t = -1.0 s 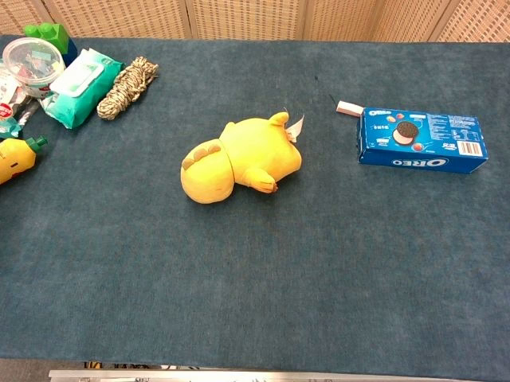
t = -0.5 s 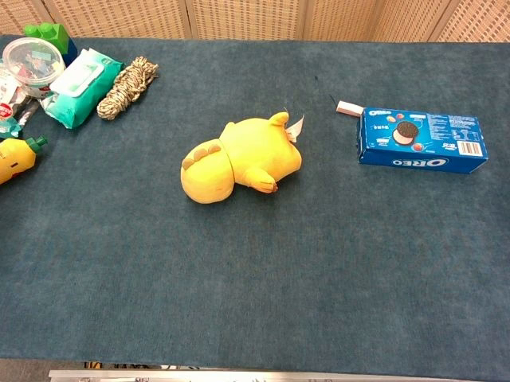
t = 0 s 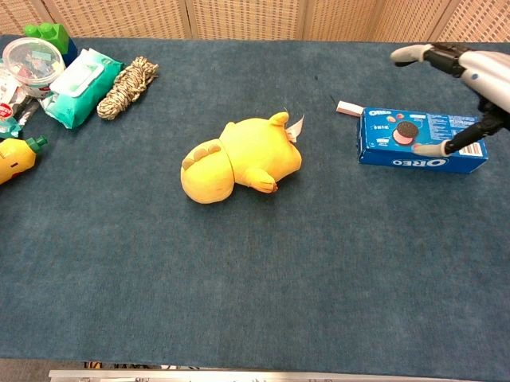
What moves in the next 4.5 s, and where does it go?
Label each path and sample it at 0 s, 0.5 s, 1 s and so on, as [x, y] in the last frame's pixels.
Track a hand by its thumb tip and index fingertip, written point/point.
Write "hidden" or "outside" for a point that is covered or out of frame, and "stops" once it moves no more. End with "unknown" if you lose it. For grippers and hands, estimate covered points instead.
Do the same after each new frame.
five-fingered robot hand: [414, 150]/[391, 56] [307, 145]/[295, 71] [261, 146]/[253, 83] [239, 150]/[234, 95] [238, 158]/[230, 98] [229, 148]/[223, 92] [231, 162]/[224, 105] [228, 146]/[222, 89] [227, 161]/[221, 104] [275, 142]/[262, 68]

